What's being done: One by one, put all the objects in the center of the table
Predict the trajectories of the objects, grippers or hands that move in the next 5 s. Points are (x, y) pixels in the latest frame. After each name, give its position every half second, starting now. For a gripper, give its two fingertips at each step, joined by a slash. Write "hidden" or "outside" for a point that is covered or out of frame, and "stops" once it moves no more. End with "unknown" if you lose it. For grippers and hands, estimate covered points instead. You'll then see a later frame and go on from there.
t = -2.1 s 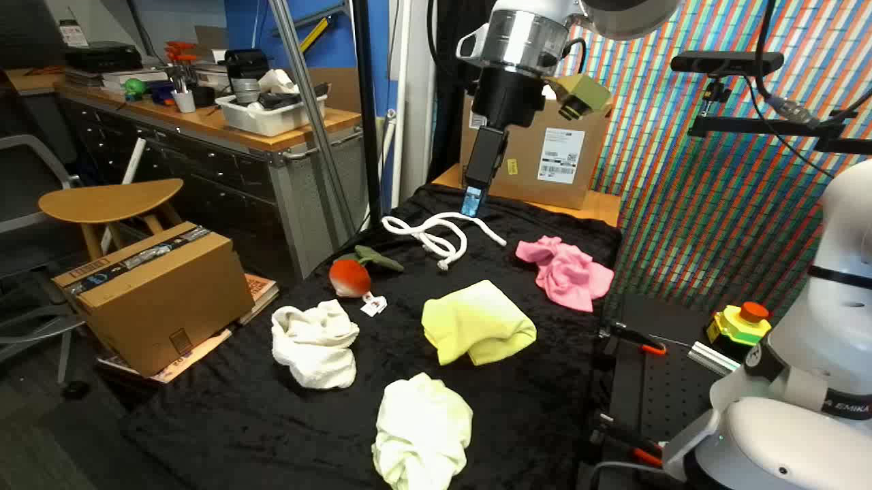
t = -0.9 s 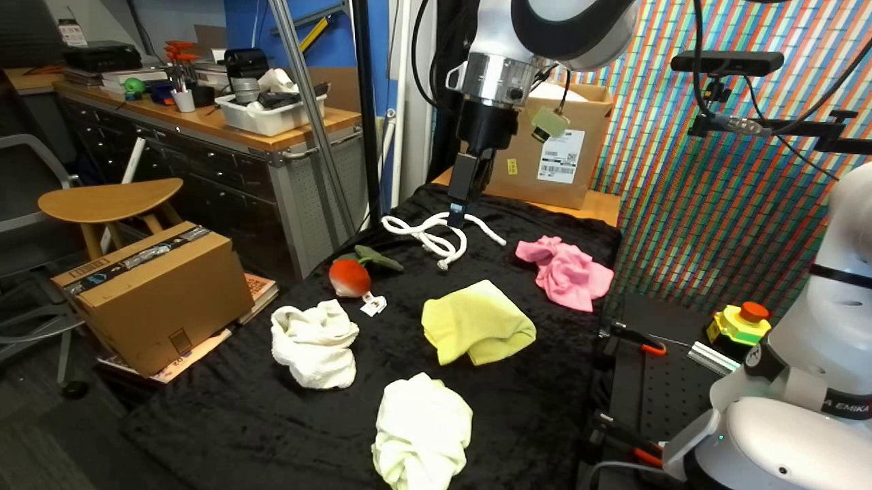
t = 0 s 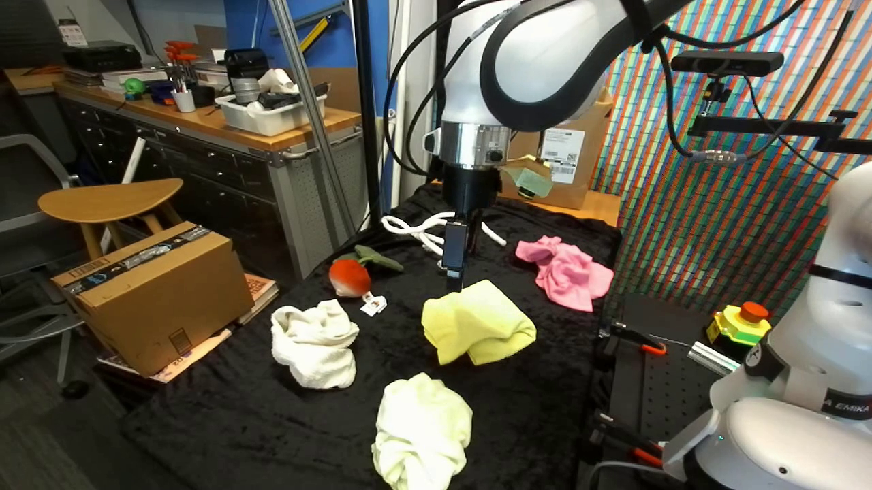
pale green cloth: (422, 433) (422, 433) (422, 433) (422, 435) (422, 437) (423, 437) (425, 428) (431, 369) (438, 311) (450, 265) (473, 280)
gripper: (466, 264)/(455, 288) (443, 303)/(434, 337) (418, 329)/(405, 369) (426, 364)/(412, 408) (422, 376)/(405, 422) (418, 394)/(408, 419) (418, 395)/(417, 398) (423, 347)/(422, 351) (442, 269)/(441, 271) (459, 217)/(458, 218) (482, 236)/(479, 237)

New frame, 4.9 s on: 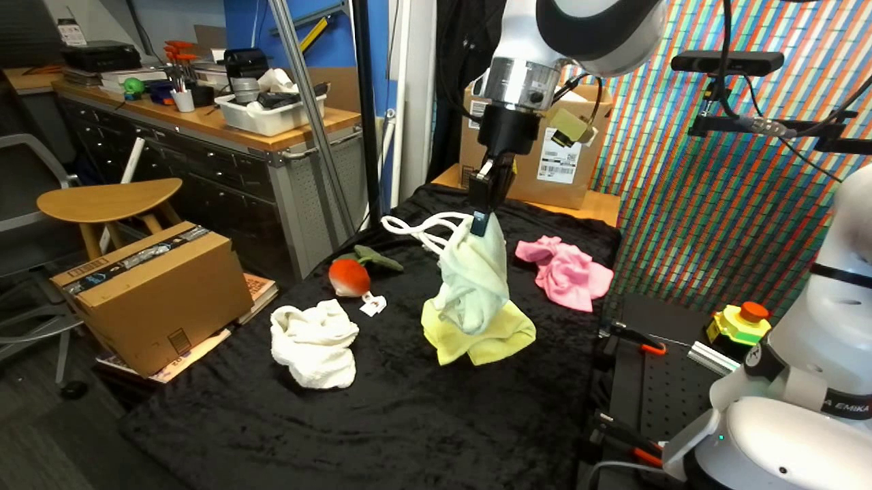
pale green cloth: (473, 276) (477, 307) stops
gripper: (480, 233)/(478, 234) (489, 242)/(477, 250) (478, 218)/(452, 229) (453, 180)/(425, 190) (445, 165)/(419, 178) (437, 175)/(412, 189) (447, 194)/(423, 207) (444, 208)/(421, 221) (441, 215)/(419, 229) (444, 211)/(426, 228) (442, 205)/(426, 222)

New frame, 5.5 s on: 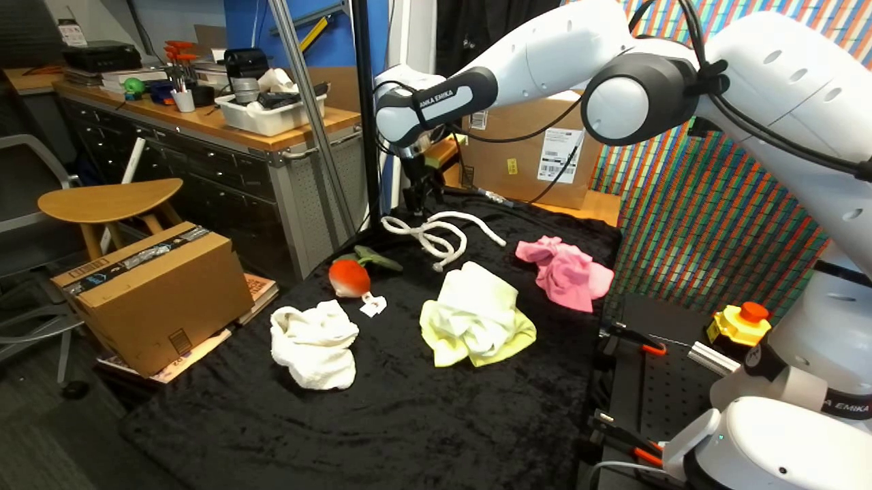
white rope with frayed ends: (425, 237) (425, 238) (424, 239) (424, 240) (424, 241) (423, 239) (423, 237) (420, 230) (411, 217) (413, 193) (425, 202)
gripper: (442, 204)/(426, 221) (431, 218)/(415, 232) (432, 220)/(417, 235) (431, 223)/(418, 239) (430, 229)/(420, 240) (426, 235)/(424, 238) (424, 229)/(422, 231) (418, 203)/(417, 205) (415, 186)/(414, 187) (429, 150)/(429, 152) (459, 123)/(459, 125)

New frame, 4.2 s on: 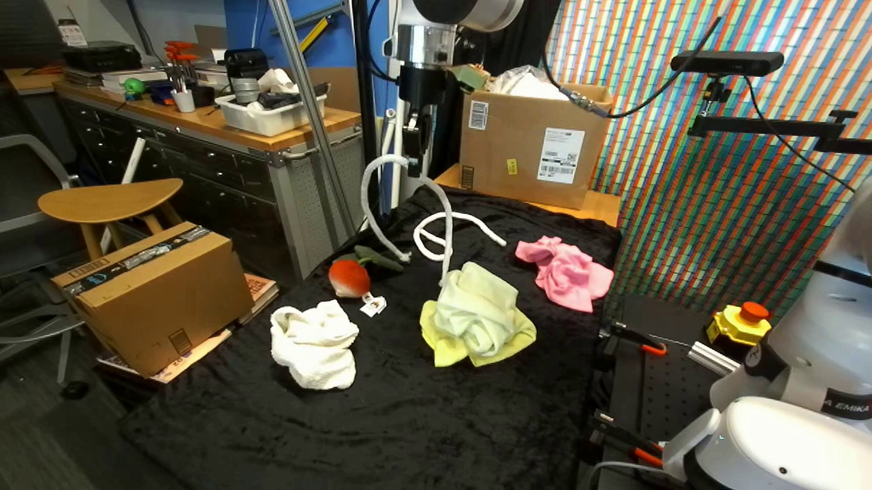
white rope with frayed ends: (407, 211) (416, 182) (431, 219) (447, 262) (447, 290) (454, 301) (463, 313) (467, 325) stops
gripper: (417, 175)/(415, 176) (442, 132)/(441, 133) (468, 136)/(469, 138) (489, 212)/(491, 215) (468, 240)/(467, 243) (470, 250)/(468, 253) (482, 259)/(479, 262) (489, 249)/(474, 263) (470, 217)/(450, 235) (419, 187)/(396, 206) (384, 202)/(361, 224)

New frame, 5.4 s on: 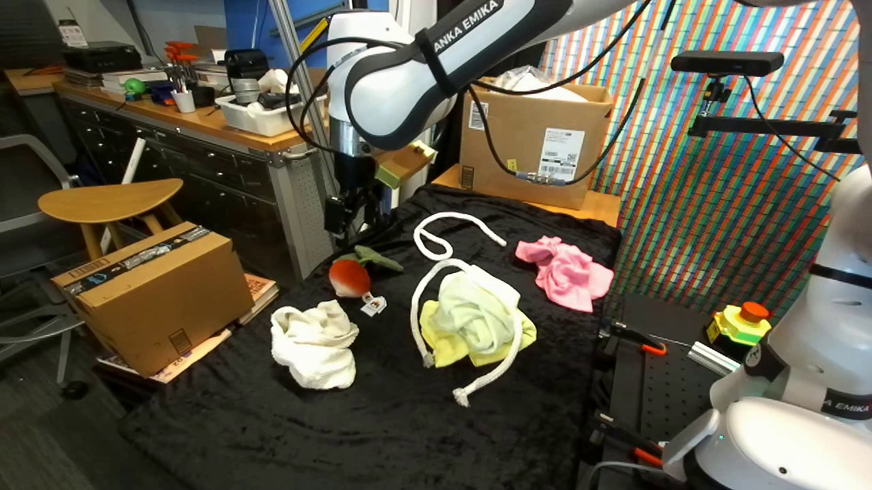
red plush radish with green leaves: (358, 274) (358, 274) (358, 274) (358, 275) (357, 274) (353, 273) (357, 271) (379, 274) (414, 284) (449, 295) (456, 308)
gripper: (369, 223)/(345, 245) (365, 237)/(340, 259) (365, 256)/(342, 279) (364, 265)/(341, 290) (361, 269)/(339, 292) (355, 274)/(345, 284) (352, 272)/(348, 276) (380, 266)/(377, 270) (429, 280)/(426, 284) (461, 295)/(459, 300) (463, 309)/(460, 314)

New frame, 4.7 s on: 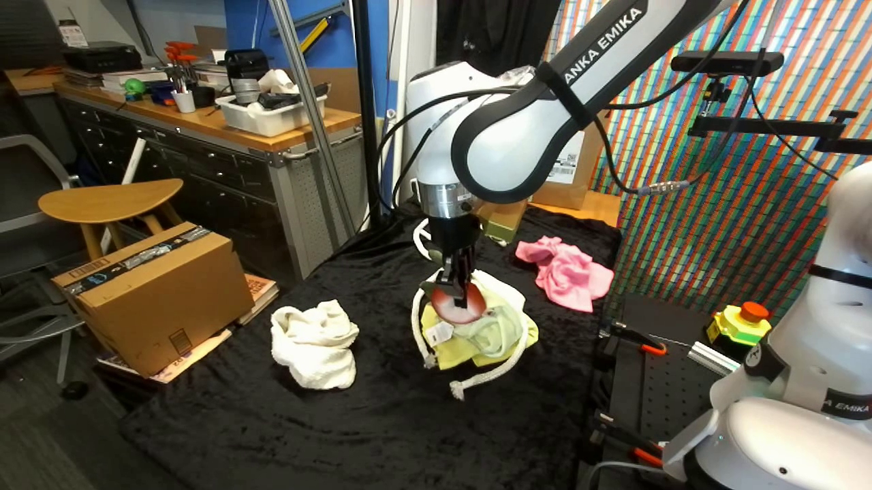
red plush radish with green leaves: (458, 298) (455, 312) (451, 317) (441, 314) (434, 314) stops
gripper: (464, 299)/(462, 304) (462, 316)/(460, 321) (460, 323)/(457, 327) (461, 307)/(449, 327) (459, 277)/(439, 306) (452, 263)/(431, 292) (403, 244)/(381, 276) (360, 268)/(335, 306) (337, 286)/(312, 327) (328, 309)/(303, 352) (332, 327)/(305, 371)

